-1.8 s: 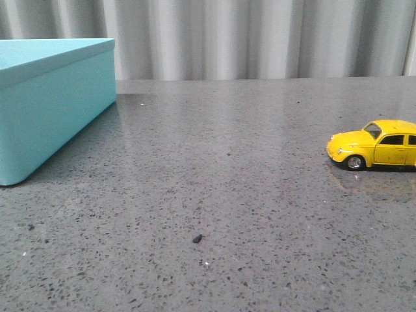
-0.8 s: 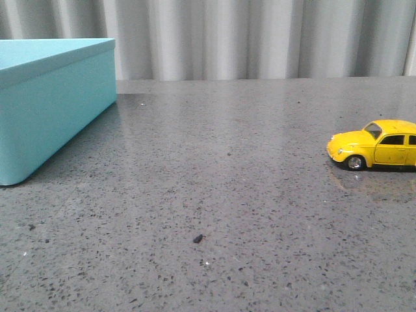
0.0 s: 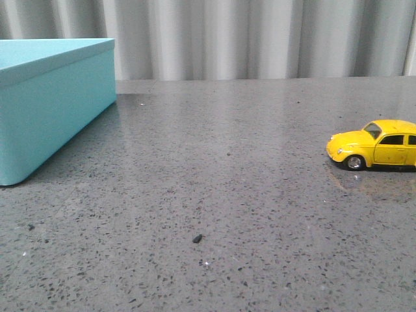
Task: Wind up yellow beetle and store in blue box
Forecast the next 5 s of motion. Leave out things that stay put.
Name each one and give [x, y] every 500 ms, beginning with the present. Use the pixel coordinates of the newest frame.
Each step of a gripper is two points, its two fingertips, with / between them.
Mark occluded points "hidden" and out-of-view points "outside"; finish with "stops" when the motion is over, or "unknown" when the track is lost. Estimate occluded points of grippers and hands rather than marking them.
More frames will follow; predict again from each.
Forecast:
yellow toy beetle car: [385, 145] [385, 145] [385, 145] [385, 145] [385, 145] [385, 145] [385, 145] [385, 145] [387, 143] [391, 142] [376, 141]
right gripper: outside outside outside outside outside outside [403, 83]/[415, 83] [395, 110]/[409, 112] [394, 122]/[407, 123] [399, 123]/[411, 124] [402, 123]/[414, 123]

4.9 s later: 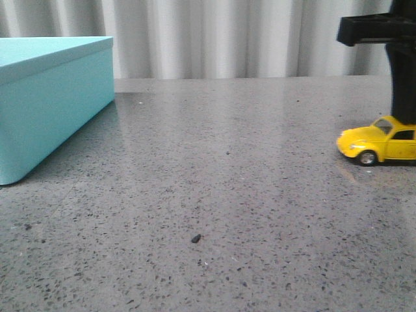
yellow toy beetle car: [395, 141] [300, 140] [205, 140] [109, 139] [107, 140] [107, 140] [107, 140] [107, 140] [107, 140] [108, 139] [139, 53]
left gripper: outside outside outside outside [68, 52]/[62, 31] [105, 85]/[103, 56] [118, 109]/[124, 76] [120, 132]/[125, 99] [126, 158]/[130, 126] [131, 161]/[133, 137] [164, 65]/[162, 48]

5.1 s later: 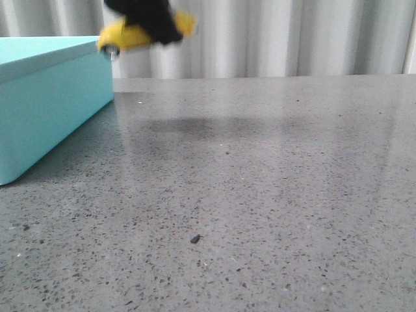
yellow toy beetle car: [147, 31] [34, 3] hidden hidden hidden hidden hidden hidden hidden hidden hidden
left gripper: [172, 41]/[169, 26] [64, 7]/[64, 1] outside outside outside outside outside outside outside outside outside

